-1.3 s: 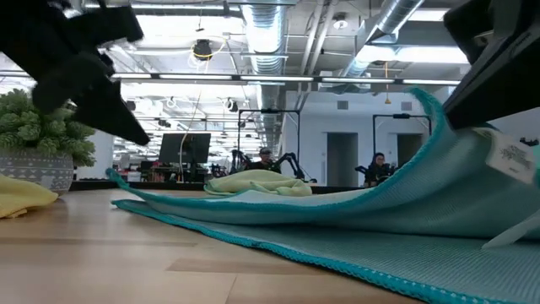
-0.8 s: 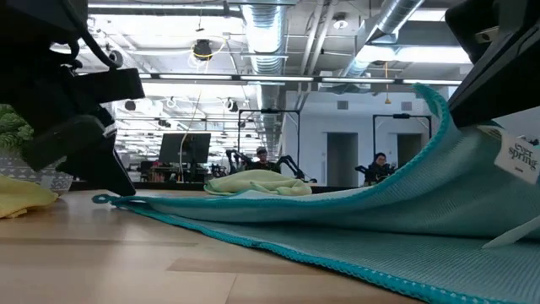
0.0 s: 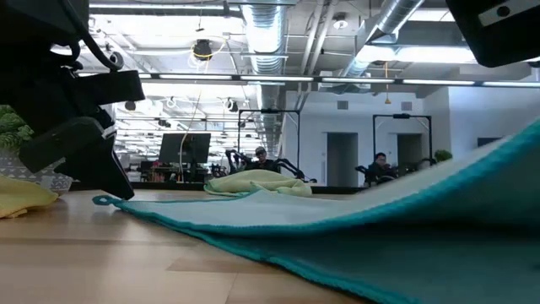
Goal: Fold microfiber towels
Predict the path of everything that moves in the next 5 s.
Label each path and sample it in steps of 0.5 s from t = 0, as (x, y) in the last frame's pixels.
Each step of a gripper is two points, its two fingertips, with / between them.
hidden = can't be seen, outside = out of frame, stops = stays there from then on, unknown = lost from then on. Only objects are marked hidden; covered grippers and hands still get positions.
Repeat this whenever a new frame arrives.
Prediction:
teal-edged microfiber towel: (409, 230) (401, 233) (392, 236) (384, 240) (384, 240) (384, 240) (377, 240) (342, 240) (302, 236) (272, 230) (270, 230)
robot's left gripper: (130, 193)/(130, 197) (130, 193)/(130, 197) (133, 190)/(133, 194) (164, 172)/(165, 174) (147, 193)/(148, 196) (205, 152)/(205, 153) (181, 225)/(180, 225) (205, 157)/(205, 157) (190, 187)/(190, 187) (162, 139)/(159, 143) (180, 140)/(176, 148)
robot's right gripper: outside outside outside outside outside (469, 40)/(467, 41) (492, 239)/(487, 239) (426, 143)/(424, 144) (524, 219)/(520, 218) outside outside/(527, 192)

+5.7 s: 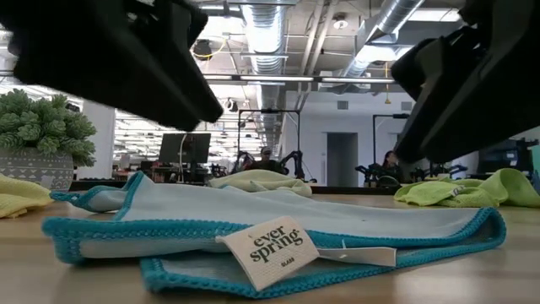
teal-edged microfiber towel: (270, 230) (270, 230) (279, 212) (288, 195) (296, 181) (305, 174) (320, 176) (336, 179) (336, 186) (339, 187) (332, 202)
robot's left gripper: (217, 118)/(196, 128) (67, 108)/outside (173, 233)/(151, 257) (320, 64)/(320, 65) (342, 130)/(342, 130) (344, 7)/(344, 7) (343, 8)/(343, 8) (348, 31)/(348, 31) (360, 66)/(361, 66) (378, 83)/(380, 84) (320, 89)/(327, 102)
robot's right gripper: (434, 157)/(403, 157) (422, 152)/(394, 152) (426, 152)/(396, 151) (439, 159)/(407, 157) (493, 205)/(470, 197) (502, 167)/(467, 164) (496, 223)/(470, 208) (511, 213)/(487, 201) (482, 83)/(455, 84) (387, 94)/(374, 95) (378, 104)/(377, 104)

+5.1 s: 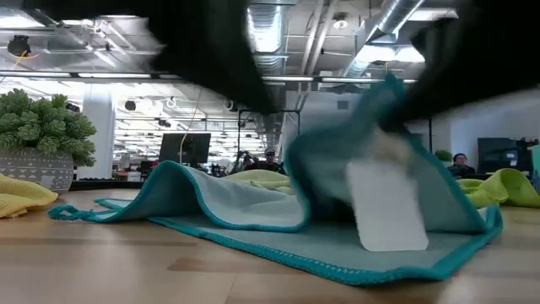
teal-edged microfiber towel: (331, 204) (332, 210) (345, 198) (373, 176) (391, 184) (410, 193) (417, 199) (402, 202) (387, 205) (370, 196) (347, 171)
robot's left gripper: (279, 109)/(274, 128) (119, 169)/(91, 196) (106, 218)/(104, 220) outside (161, 99)/(130, 103) (233, 209)/(194, 235) (232, 236)/(230, 238) (207, 78)/(207, 78) (219, 173)/(193, 184) (177, 218)/(145, 229) (167, 53)/(166, 53)
robot's right gripper: (389, 123)/(387, 122) (449, 138)/(447, 137) (457, 133)/(455, 132) outside outside outside outside outside outside outside outside

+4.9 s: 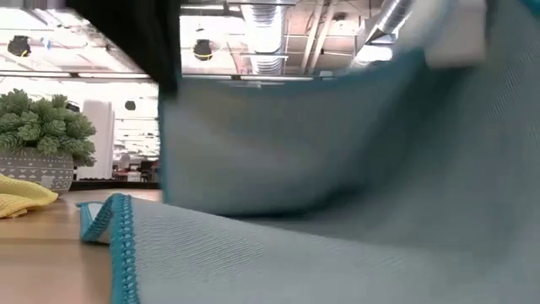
teal-edged microfiber towel: (354, 177) (302, 128) (288, 155) (266, 182) (257, 203) (253, 205) (253, 205) (253, 204) (257, 196) (274, 182) (270, 186)
robot's left gripper: (172, 97)/(171, 97) outside outside (173, 89)/(173, 89) (162, 143)/(162, 143) (161, 149)/(161, 149) (162, 149)/(162, 150) (162, 149)/(162, 149) (166, 134)/(166, 134) (195, 121)/(195, 121) (191, 145)/(191, 145)
robot's right gripper: outside outside outside (374, 131)/(375, 131) (366, 163)/(367, 162) (374, 166)/(362, 163) (376, 178)/(355, 164) (359, 179)/(353, 174) (358, 143)/(358, 142) (361, 142)/(361, 142) (360, 153)/(360, 153)

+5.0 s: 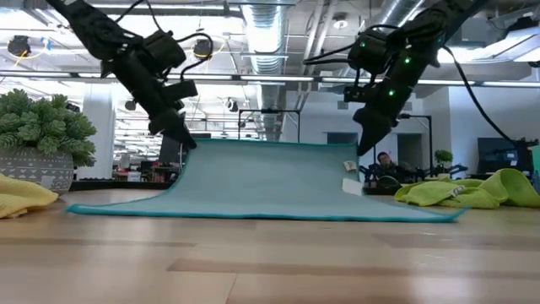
teal-edged microfiber towel: (270, 186) (268, 189) (259, 192) (251, 192) (245, 189) (234, 186) (232, 188) (227, 188) (227, 189) (232, 197) (236, 179)
robot's left gripper: (191, 145)/(191, 145) (178, 149)/(178, 149) (139, 152)/(139, 152) (119, 163)/(119, 163) (111, 155)/(111, 155) (110, 150)/(110, 150) (87, 165)/(87, 165) (81, 160)/(81, 159) (62, 156)/(62, 155) (56, 202)/(56, 202) (159, 102)/(159, 102)
robot's right gripper: (360, 153)/(360, 153) (380, 151)/(380, 151) (402, 156)/(402, 156) (426, 196)/(425, 196) (421, 180)/(421, 180) (422, 180)/(422, 179) (418, 176)/(418, 176) (415, 177)/(415, 176) (431, 165)/(430, 165) (434, 187)/(433, 187) (373, 127)/(373, 127)

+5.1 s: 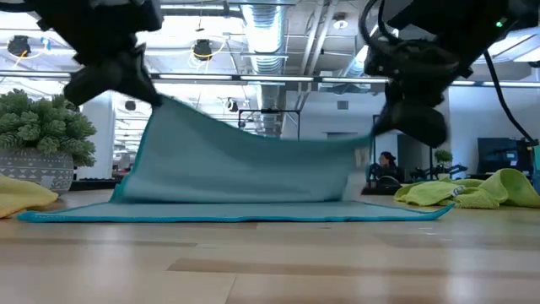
teal-edged microfiber towel: (236, 176) (232, 173) (227, 170) (229, 189) (228, 196) (223, 198) (219, 198) (219, 201) stops
robot's left gripper: (157, 103)/(157, 103) (157, 89)/(157, 89) (161, 88)/(161, 88) (118, 168)/(118, 168) (89, 187)/(89, 187) (81, 192)/(81, 192) (59, 190)/(59, 190) (53, 214)/(53, 214) (59, 206)/(59, 206) stops
robot's right gripper: (374, 132)/(374, 132) (355, 128)/(356, 128) (341, 134)/(341, 134) (352, 171)/(352, 170) (362, 172)/(362, 172) (374, 175)/(373, 175) (387, 178)/(386, 177) (396, 205)/(396, 204) (404, 205)/(403, 204) (411, 207)/(410, 206) (414, 205)/(413, 204)

